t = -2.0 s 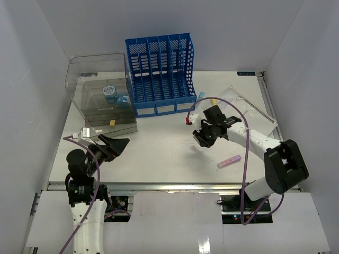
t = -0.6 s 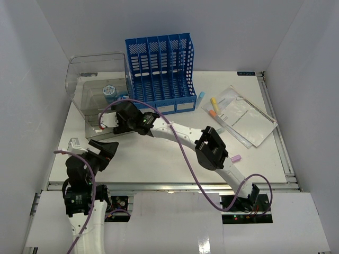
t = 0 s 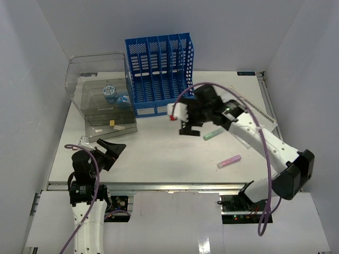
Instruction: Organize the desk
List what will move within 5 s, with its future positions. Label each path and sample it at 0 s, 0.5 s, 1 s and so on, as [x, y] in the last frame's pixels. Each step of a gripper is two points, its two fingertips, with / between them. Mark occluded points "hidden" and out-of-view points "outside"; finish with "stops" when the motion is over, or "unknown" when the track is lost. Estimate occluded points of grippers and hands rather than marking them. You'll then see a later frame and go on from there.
upper clear drawer: [110, 122] [110, 122] [109, 115] [108, 105] [108, 102] stops
lower clear drawer: [110, 108] [110, 108] [110, 108] [110, 108] [109, 107] [109, 107] [109, 107] [109, 107] [109, 108] [110, 114] [110, 125]
robot's left gripper: [117, 155]/[124, 145] [117, 149]/[119, 144] [111, 134]/[113, 130] [109, 127]/[112, 117] [111, 129]/[114, 119] [111, 130]/[112, 123] [111, 127]/[111, 122] [110, 123]/[110, 119] [109, 120]/[109, 119] [109, 129]/[109, 129] [109, 139]/[109, 131]
robot's right gripper: [184, 132]/[183, 112] [201, 152]/[206, 137] [203, 149]/[208, 134] [203, 149]/[209, 133] [204, 148]/[210, 133] [206, 149]/[212, 135] stops

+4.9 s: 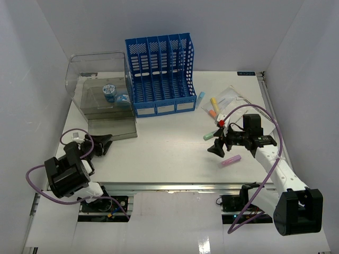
green highlighter: [214, 134] [214, 134] [212, 135] [198, 141] [179, 144] [138, 135] [116, 131] stops
robot's left gripper: [111, 141]/[111, 134] [99, 134]/[105, 125] [102, 136]/[109, 128] [108, 134]/[114, 129] [109, 131]/[116, 129] [90, 132]/[100, 123] [84, 138]/[94, 126] [110, 136]/[116, 129] [167, 140]/[177, 138] [201, 122]/[215, 117] [198, 138]/[212, 140]
robot's right gripper: [207, 149]/[213, 135] [215, 152]/[212, 136] [218, 140]/[213, 124] [215, 138]/[214, 134] [176, 146]/[173, 142] [119, 130]/[119, 126] [113, 124]/[115, 113] [149, 130]/[147, 111] [216, 142]/[225, 133] [230, 135]/[243, 129] [230, 144]/[239, 128]

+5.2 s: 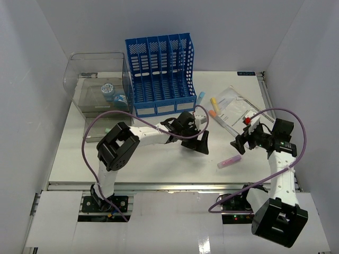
pink highlighter: [229, 161] [229, 161] [229, 161] hidden hidden [137, 130] [116, 124] [120, 124] [123, 126] stops
orange highlighter: [217, 118] [217, 118] [217, 118] [217, 118] [217, 118] [217, 118] [217, 118] [217, 118] [217, 118] [214, 121] [192, 128]
robot's left gripper: [196, 149]/[209, 153] [217, 151]/[228, 161] [222, 154]/[232, 165] [220, 158]/[224, 161] [181, 149]/[185, 150] [128, 131]/[130, 127] [113, 124]/[114, 120] [113, 131]/[114, 114] [111, 125]/[117, 113] [117, 136]/[123, 126] [114, 139]/[121, 129]
robot's right gripper: [231, 142]/[243, 129] [240, 138]/[255, 130] [242, 137]/[258, 129] [241, 137]/[257, 129] [241, 137]/[256, 129] [240, 138]/[255, 129] [240, 138]/[255, 129] [226, 131]/[237, 120] [213, 125]/[222, 117] [217, 122]/[219, 119] [197, 133]/[198, 129]

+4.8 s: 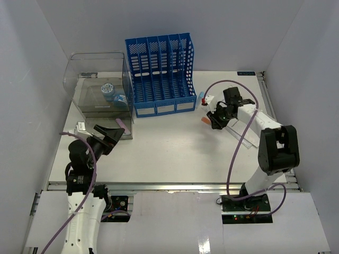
orange highlighter: [211, 124] [157, 134] [115, 131] hidden [119, 125] stops
yellow highlighter: hidden [215, 106] [215, 106] [215, 106] hidden [215, 106] [215, 106] [213, 105] [186, 99] [119, 126] [118, 127]
robot's left gripper: [116, 138]/[123, 129] [106, 144]/[113, 134] [100, 151]/[107, 140] [101, 153]/[108, 142] [116, 150]/[124, 143] [120, 150]/[128, 145] [119, 150]/[128, 146] [118, 150]/[128, 146] [114, 148]/[124, 144] [104, 147]/[115, 142] [99, 149]/[110, 142]
robot's right gripper: [212, 128]/[214, 125] [149, 128]/[149, 124] [116, 130]/[116, 126] [120, 134]/[122, 117] [192, 118]/[199, 103] [213, 103]/[223, 99] [213, 106]/[219, 104] [213, 104]/[216, 104] [184, 103]/[185, 101] [125, 126]/[125, 123] [118, 128]/[118, 112]

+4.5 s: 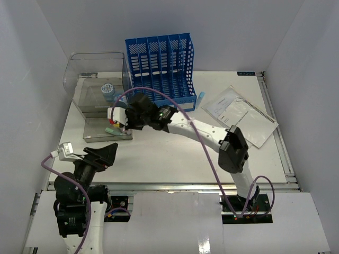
blue highlighter: [200, 100] [200, 100] [200, 100] [200, 100] [200, 100] [201, 100] [205, 95] [211, 91] [184, 123] [180, 132] [179, 136]
robot's left gripper: [105, 147]/[115, 142] [99, 149]/[110, 142] [108, 149]/[118, 143] [122, 151]/[130, 147] [122, 151]/[130, 148] [122, 151]/[130, 147] [126, 152]/[133, 148] [133, 148]/[137, 144] [150, 148]/[154, 147] [163, 135]/[171, 133] [166, 129]/[172, 126]
robot's right gripper: [127, 125]/[127, 122] [117, 128]/[118, 112] [148, 128]/[150, 111] [199, 97]/[210, 94] [197, 92]/[209, 93] [198, 100]/[206, 100] [200, 99]/[204, 99] [210, 90]/[213, 90] [183, 122]/[185, 120] [176, 132]/[178, 129] [173, 140]/[174, 136]

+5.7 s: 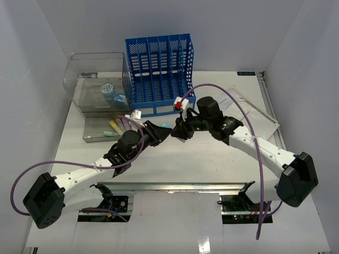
lower clear drawer: [108, 125] [108, 125] [108, 125] [108, 125] [108, 125] [108, 125] [108, 123] [108, 107] stops
blue highlighter: [174, 133] [166, 134] [149, 134] [115, 131] [109, 123] [102, 124] [102, 124] hidden hidden hidden hidden
robot's left gripper: [168, 130]/[171, 129] [168, 130]/[170, 129] [141, 133]/[143, 131] [108, 129]/[109, 126] [102, 128]/[108, 114] [111, 138]/[111, 138] [114, 146]/[114, 146] [109, 132]/[112, 120] [109, 131]/[112, 119] [108, 130]/[113, 121] [124, 143]/[128, 138]
robot's right gripper: [171, 134]/[173, 130] [170, 138]/[174, 128] [182, 141]/[187, 125] [197, 142]/[202, 128] [202, 141]/[207, 127] [203, 140]/[208, 126] [204, 140]/[208, 127] [205, 140]/[210, 128] [211, 137]/[218, 127] [225, 126]/[237, 117] [234, 134]/[243, 125]

